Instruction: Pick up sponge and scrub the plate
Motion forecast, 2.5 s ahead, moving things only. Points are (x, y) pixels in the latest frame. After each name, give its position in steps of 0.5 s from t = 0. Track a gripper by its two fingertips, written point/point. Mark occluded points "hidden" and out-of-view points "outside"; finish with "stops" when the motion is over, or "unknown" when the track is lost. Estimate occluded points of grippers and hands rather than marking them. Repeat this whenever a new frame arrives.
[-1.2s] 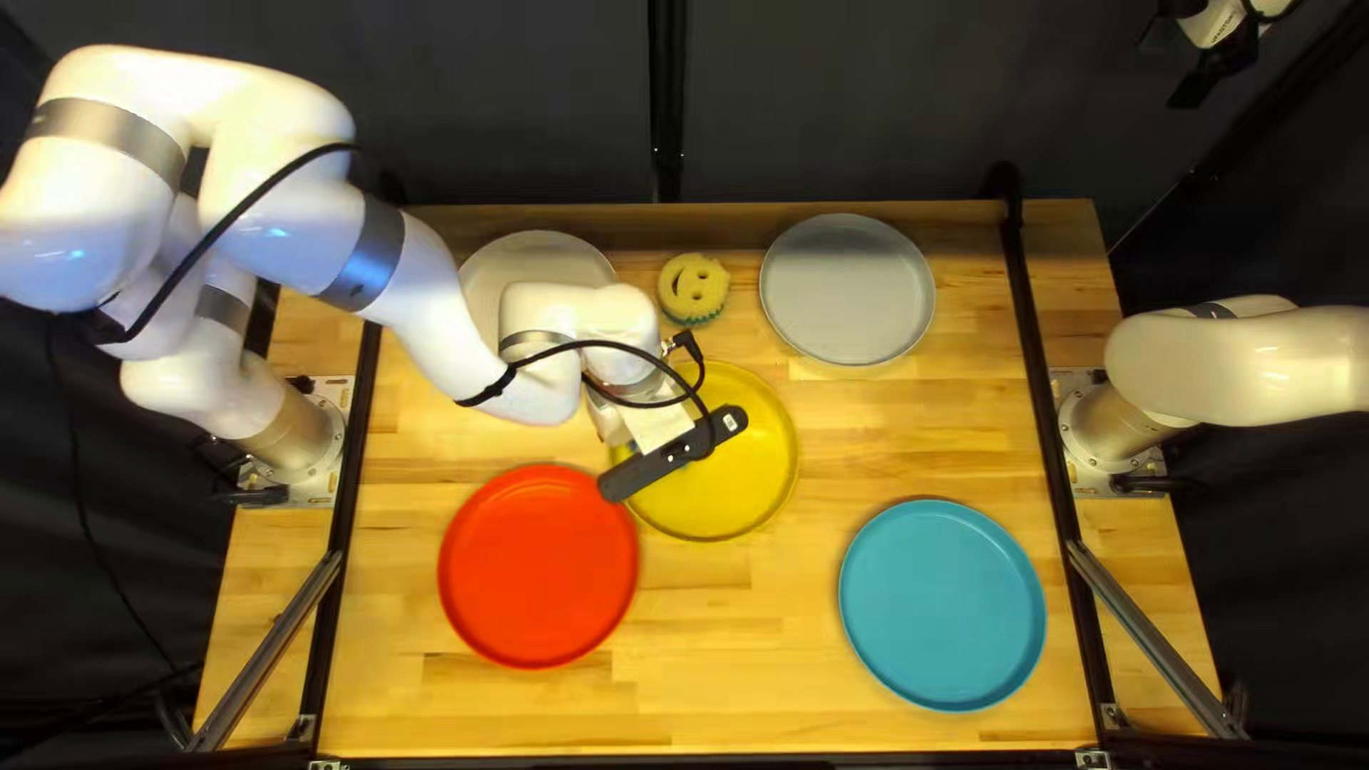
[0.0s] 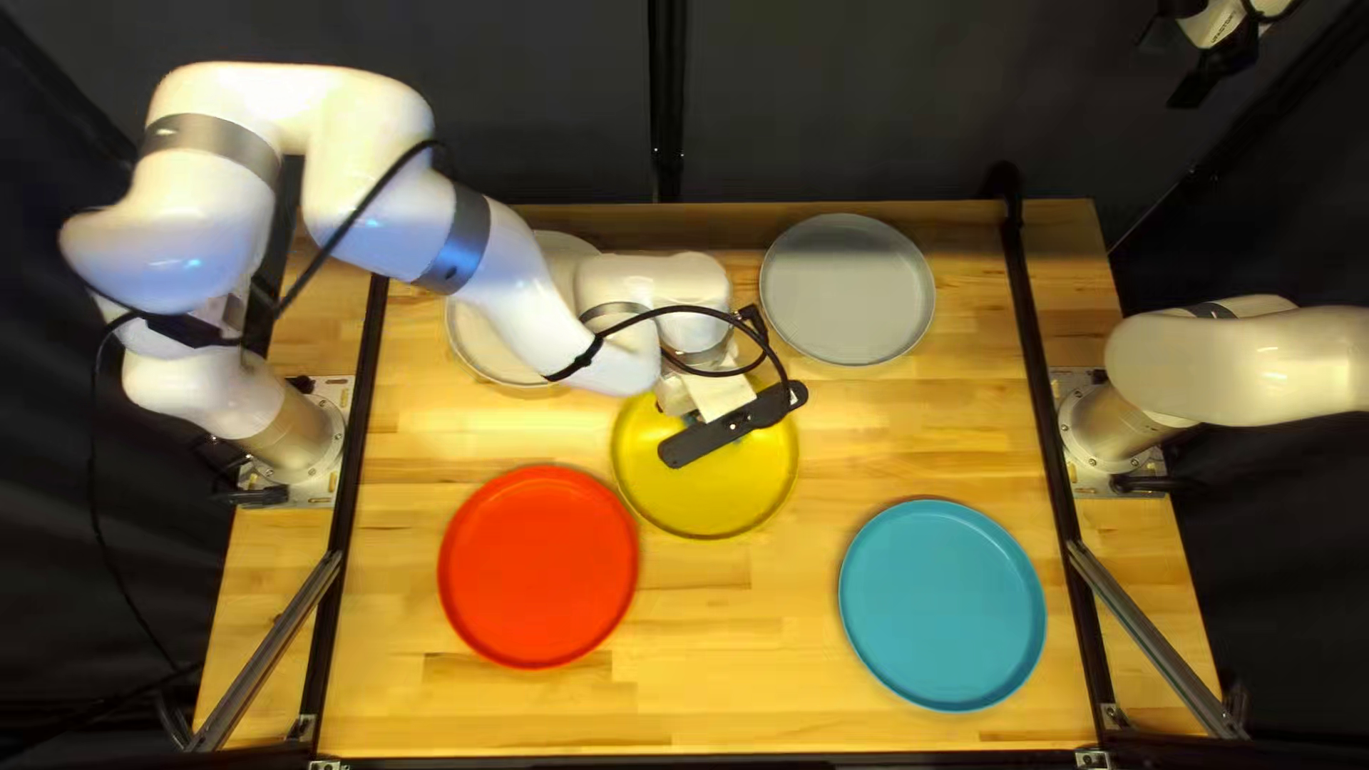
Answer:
yellow smiley sponge: hidden hidden (724, 581) (729, 629) stops
robot's left gripper: (693, 408)/(693, 408) (692, 468)/(692, 468) (681, 598)/(681, 598) (708, 619)/(684, 621) (740, 607)/(665, 618) (727, 529)/(655, 559)

